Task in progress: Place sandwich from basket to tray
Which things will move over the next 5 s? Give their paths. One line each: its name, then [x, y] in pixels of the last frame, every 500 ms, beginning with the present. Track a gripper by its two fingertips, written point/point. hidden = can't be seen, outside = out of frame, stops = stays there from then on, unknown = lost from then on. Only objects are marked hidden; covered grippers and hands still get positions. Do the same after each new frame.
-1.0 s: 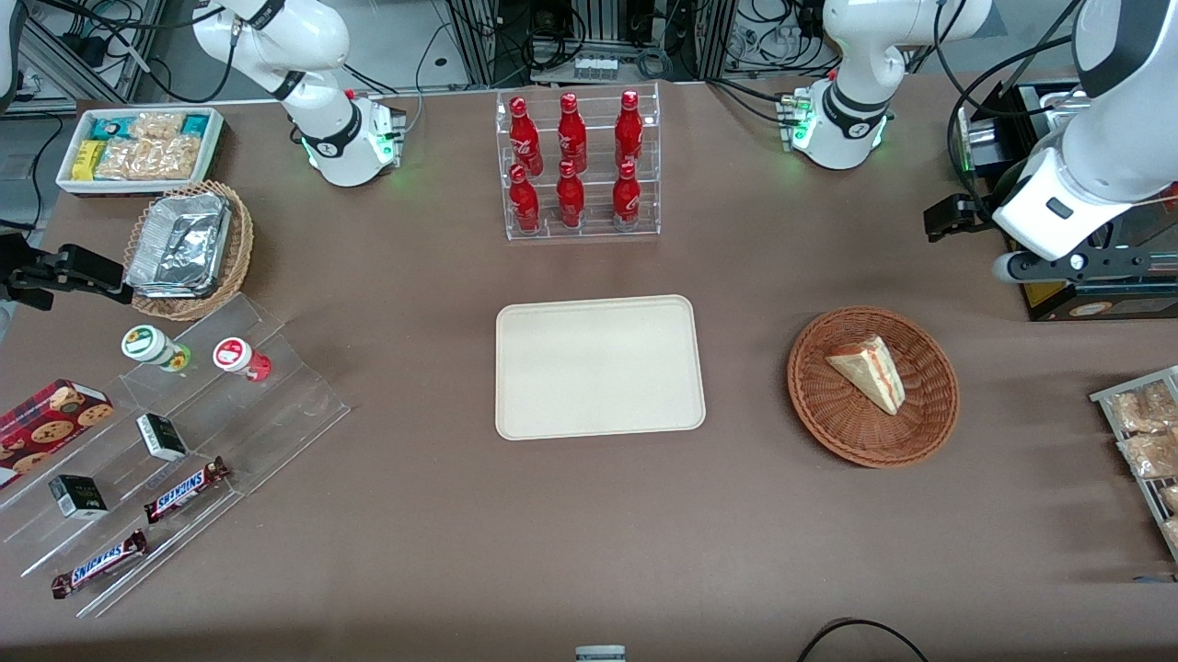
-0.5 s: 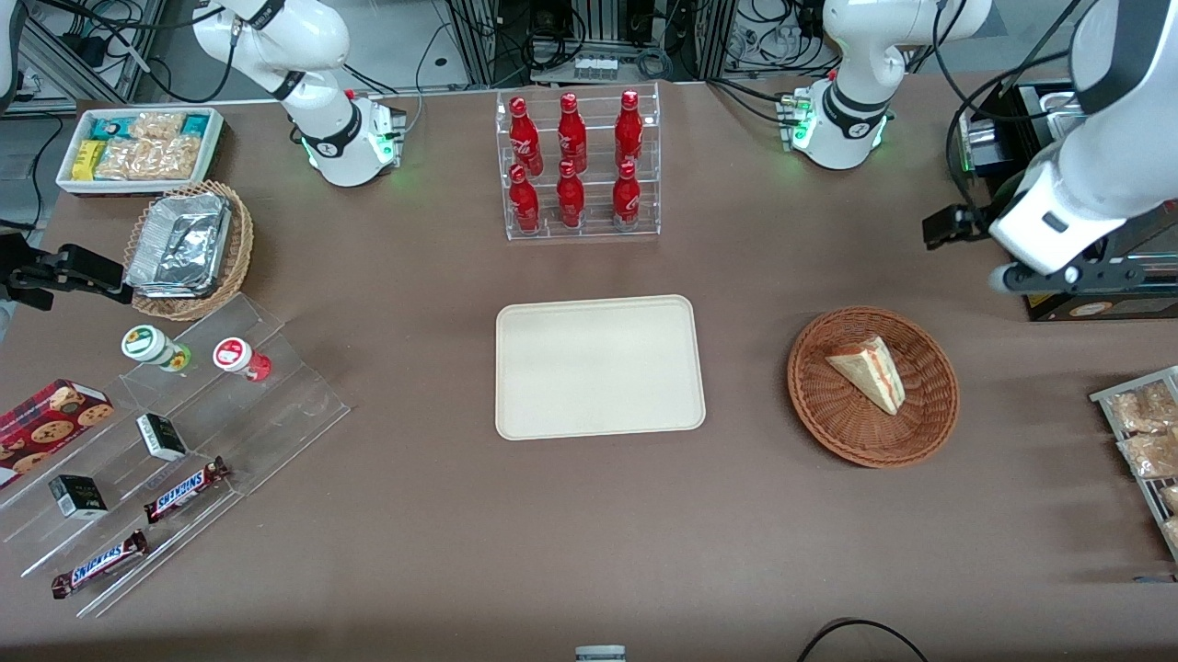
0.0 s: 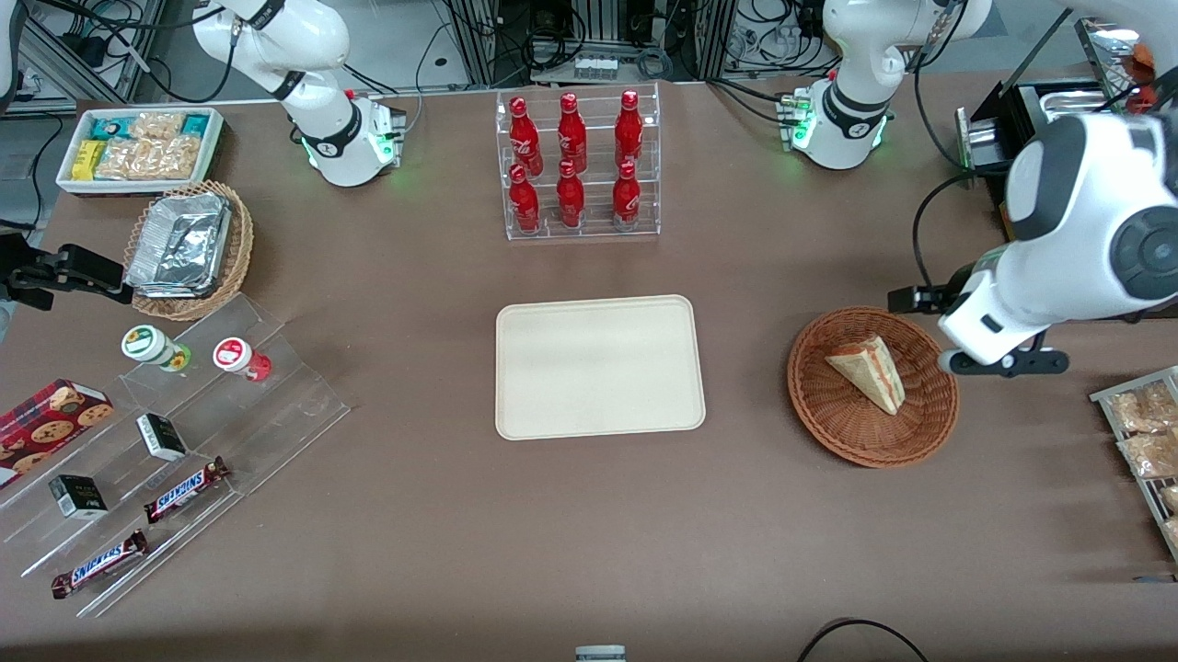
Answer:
triangular sandwich: [869, 373] [869, 373] [869, 373] [869, 373] [869, 373] [869, 373] [866, 369] [862, 360] [831, 355] [737, 354] [657, 360]
gripper: [898, 306]/[963, 304] [875, 333]/[934, 330] [882, 348]/[930, 326] [878, 362]/[912, 327] [869, 372]/[899, 335] [861, 377]/[889, 340] [857, 375]/[876, 347] [860, 351]/[869, 339] [826, 338]/[833, 332] [725, 328]/[734, 324] [641, 338]/[650, 335]

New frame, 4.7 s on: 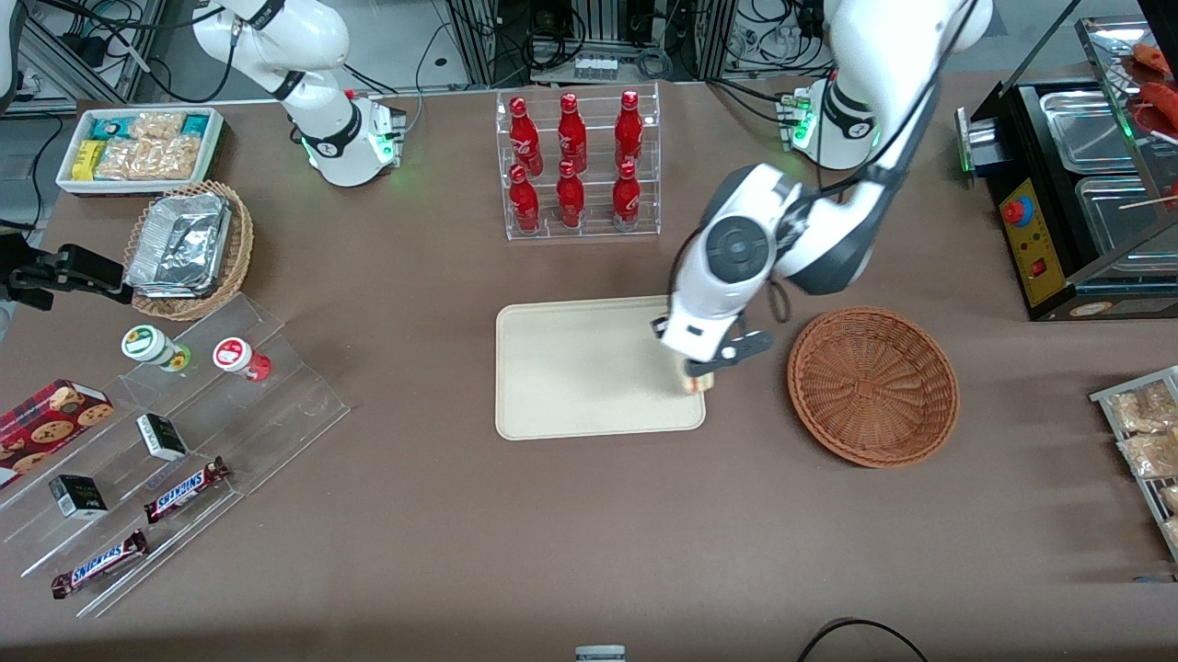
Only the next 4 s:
triangular sandwich: [692, 357] [625, 364] [611, 366] [602, 368] stops
gripper: [680, 332]/[689, 328] [619, 342]/[628, 340] [599, 344]/[608, 343] [599, 349]/[608, 347] [590, 353]/[614, 348] [579, 348]/[629, 336] [598, 335]/[654, 327] [690, 339]/[753, 338] [809, 318]/[875, 323]

